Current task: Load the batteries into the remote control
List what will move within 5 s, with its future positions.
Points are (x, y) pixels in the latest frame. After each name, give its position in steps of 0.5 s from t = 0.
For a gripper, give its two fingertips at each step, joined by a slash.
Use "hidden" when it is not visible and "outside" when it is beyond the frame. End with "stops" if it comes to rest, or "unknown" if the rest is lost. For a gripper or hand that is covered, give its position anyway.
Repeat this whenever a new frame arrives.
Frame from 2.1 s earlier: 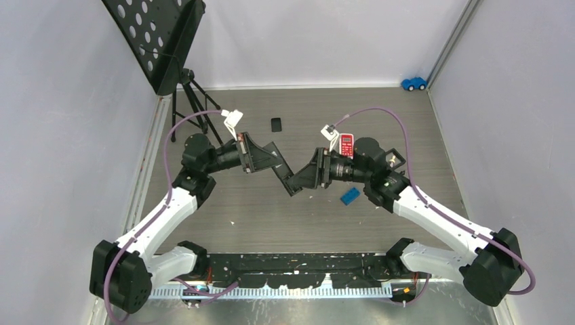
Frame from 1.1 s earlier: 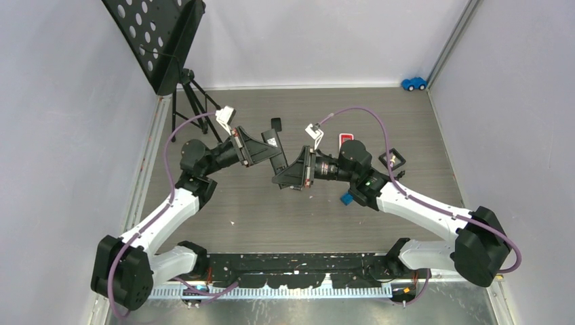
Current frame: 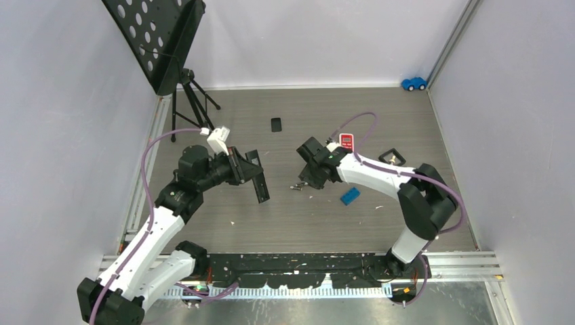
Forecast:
black remote control: (258, 177) (259, 179) (258, 179) (257, 179) (265, 175) (272, 172) (274, 171) (273, 171) (272, 171) (272, 164) (271, 155)
small battery: (302, 184) hidden (302, 184) (304, 183) (306, 162) (291, 176) hidden hidden hidden hidden (280, 169)
robot's left gripper: (259, 168)/(261, 168) (260, 170)/(262, 170) (260, 170)/(262, 170) (259, 169)/(261, 170) (267, 167)/(268, 167) (276, 163)/(277, 163) (278, 163)/(278, 162) (278, 163)/(278, 162) (277, 162)/(278, 162) (277, 160)/(277, 159) (273, 148)/(273, 147)
robot's right gripper: (303, 179)/(310, 183) (300, 183)/(306, 187) (302, 182)/(305, 184) (306, 182)/(306, 182) (310, 154)/(310, 154) (282, 178)/(282, 178) (280, 179)/(280, 179) (276, 182)/(277, 181) (274, 186)/(279, 183) (268, 184)/(283, 177) (301, 163)/(318, 168)

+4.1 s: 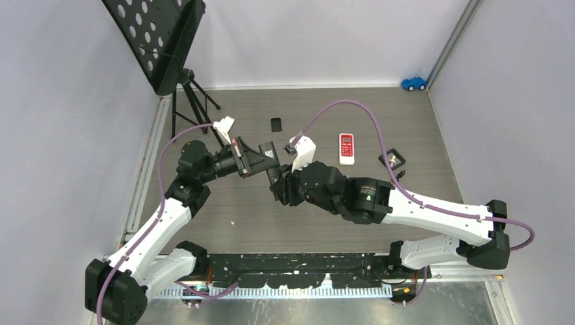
black remote control: (272, 171) (272, 162) (271, 153) (270, 147) (270, 148) (270, 148) (270, 148) (269, 147) (270, 149) (265, 166) (258, 183)
small battery: hidden hidden (280, 169) hidden hidden hidden hidden hidden (279, 167) (271, 182) (262, 199)
robot's left gripper: (277, 162)/(278, 162) (276, 157)/(276, 157) (272, 144)/(272, 143) (272, 137)/(272, 136) (272, 138)/(272, 137) (273, 139)/(273, 138) (273, 139)/(273, 138) (273, 138)/(273, 136) (273, 138)/(272, 136) (266, 158)/(267, 159) (262, 177)/(263, 178)
robot's right gripper: (272, 186)/(279, 182) (271, 181)/(287, 174) (306, 165)/(320, 174) (278, 160)/(291, 171) (273, 150)/(284, 163) (273, 149)/(281, 160) (270, 149)/(278, 159) (271, 152)/(274, 156) (269, 152)/(277, 161) (301, 157)/(312, 165) (310, 167)/(327, 174)

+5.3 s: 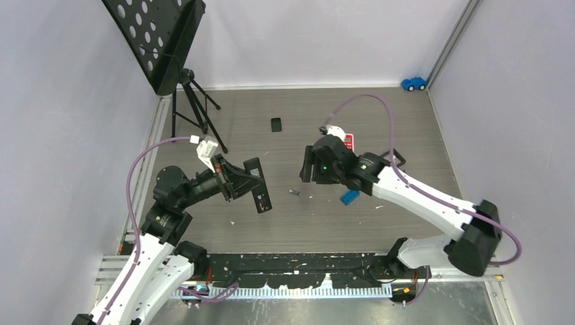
black remote control: (258, 185) (254, 183) (254, 183) (252, 183) (252, 183) (252, 183) (252, 183) (252, 182) (252, 182) (253, 182) (269, 177)
small battery: (261, 201) (257, 198) (256, 198) (255, 198) (255, 198) (255, 198) (255, 198) (254, 198) (254, 198) (256, 198) (271, 193)
small battery: (295, 192) (295, 192) (295, 192) (295, 192) (295, 192) (295, 192) (295, 193) (296, 193) (297, 192) (298, 190) (309, 176)
robot's left gripper: (262, 176)/(263, 177) (256, 174)/(258, 175) (256, 174)/(258, 175) (253, 174)/(255, 174) (254, 174)/(256, 174) (254, 174)/(256, 174) (254, 174)/(256, 174) (254, 173)/(256, 174) (254, 173)/(256, 173) (255, 173)/(257, 174) (271, 169)/(272, 168)
robot's right gripper: (302, 175)/(320, 175) (293, 192)/(306, 183) (293, 195)/(302, 187) (286, 185)/(297, 187) (288, 182)/(296, 191) (289, 183)/(295, 191) (287, 188)/(291, 193) (293, 191)/(296, 195) (299, 190)/(303, 194) (302, 189)/(302, 190) (310, 172)/(311, 172)

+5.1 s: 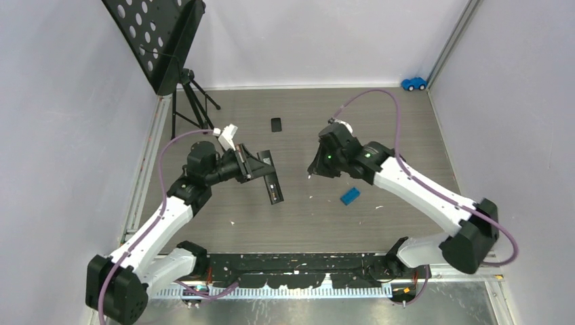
black remote control: (270, 177) (276, 178) (278, 177) (279, 176) (278, 176) (278, 176) (278, 175) (275, 168) (274, 159) (272, 156) (270, 155)
small battery: (273, 192) (278, 192) (280, 191) (280, 191) (280, 190) (280, 190) (280, 189) (279, 182) (279, 172) hidden hidden
small battery: (310, 174) (293, 190) (288, 192) (286, 190) (284, 189) (284, 189) (284, 189) (283, 180) hidden hidden hidden
robot's left gripper: (272, 169)/(274, 168) (279, 171)/(280, 170) (281, 169)/(282, 168) (281, 168)/(282, 167) (281, 169)/(282, 168) (280, 168)/(281, 167) (280, 168)/(281, 166) (276, 161)/(277, 159) (275, 151)/(275, 149) stops
robot's right gripper: (311, 171)/(312, 171) (293, 185)/(293, 185) (287, 190)/(288, 190) (285, 191)/(288, 190) (285, 191)/(287, 191) (283, 188)/(288, 187) (278, 185)/(289, 183) (285, 175)/(298, 180) (278, 162)/(285, 170) (278, 163)/(281, 167) (275, 163)/(277, 167)

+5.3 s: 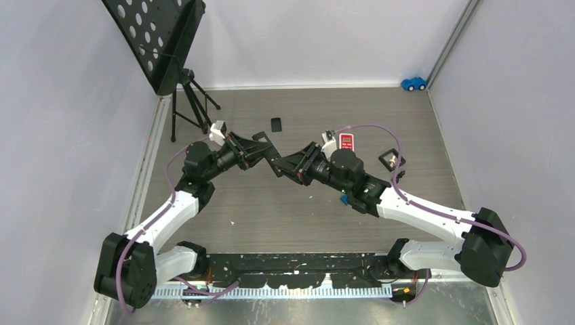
black remote control: (269, 154) (269, 156) (269, 157) (271, 163) (271, 166) (269, 169) (258, 177) (247, 183) (241, 186) stops
small battery: hidden hidden hidden (276, 180) (275, 182) (273, 186) (263, 191) (252, 197) (246, 199) stops
small battery: hidden hidden hidden (279, 179) (279, 181) (277, 184) (266, 190) (254, 195) (248, 198) stops
black battery cover: (276, 124) (276, 124) (276, 124) (276, 124) (276, 124) (276, 124) (276, 124) (276, 124) hidden hidden (286, 115)
robot's left gripper: (273, 147)/(272, 145) (271, 147)/(271, 144) (272, 150)/(272, 148) (273, 156)/(273, 154) (274, 157)/(274, 155) (273, 159)/(273, 158) (255, 171)/(257, 169) (245, 176)/(247, 175) (240, 179)/(242, 178) stops
robot's right gripper: (274, 163)/(275, 166) (272, 162)/(274, 165) (269, 160)/(271, 164) (271, 162)/(276, 170) (275, 176)/(278, 178) (274, 177)/(281, 180) (288, 142)/(293, 145) (273, 132)/(280, 135) (267, 127)/(276, 130) (280, 124)/(283, 126) (288, 121)/(293, 124)

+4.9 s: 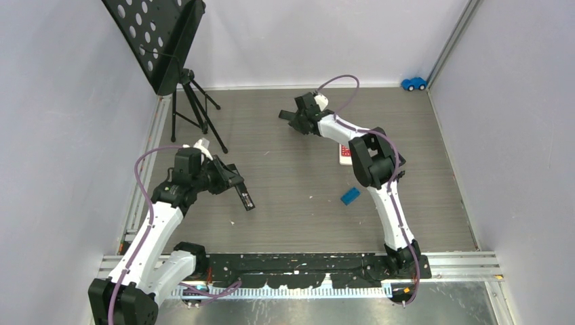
black remote control: (241, 187) (241, 186) (241, 186) (241, 186) (241, 186) (241, 186) (241, 185) (241, 184) (241, 184) (242, 177) (246, 162)
small battery: (245, 200) (245, 199) (245, 199) (245, 199) (245, 198) (245, 198) (245, 197) (245, 197) (245, 196) (248, 189) (254, 174)
small battery: (248, 199) (248, 198) (248, 198) (248, 198) (248, 198) (248, 197) (248, 196) (248, 196) (248, 195) (251, 188) (257, 172)
black battery cover: (287, 115) (286, 115) (286, 117) (290, 128) (301, 145) (304, 146) (304, 145) (304, 145) (305, 144) (305, 138) (299, 125)
robot's left gripper: (239, 180)/(241, 179) (239, 179)/(241, 178) (239, 179)/(241, 178) (239, 179)/(241, 177) (239, 179)/(241, 177) (239, 179)/(241, 177) (239, 178)/(241, 176) (239, 177)/(241, 175) (239, 177)/(241, 175) (240, 170)/(242, 169) (245, 146)/(246, 144)
robot's right gripper: (290, 125)/(295, 128) (283, 108)/(287, 111) (284, 115)/(287, 118) (289, 130)/(291, 132) (299, 144)/(307, 147) (290, 148)/(298, 148) (294, 145)/(302, 144) (296, 145)/(301, 145) (298, 143)/(299, 142) (302, 147)/(302, 147) (289, 120)/(289, 120)

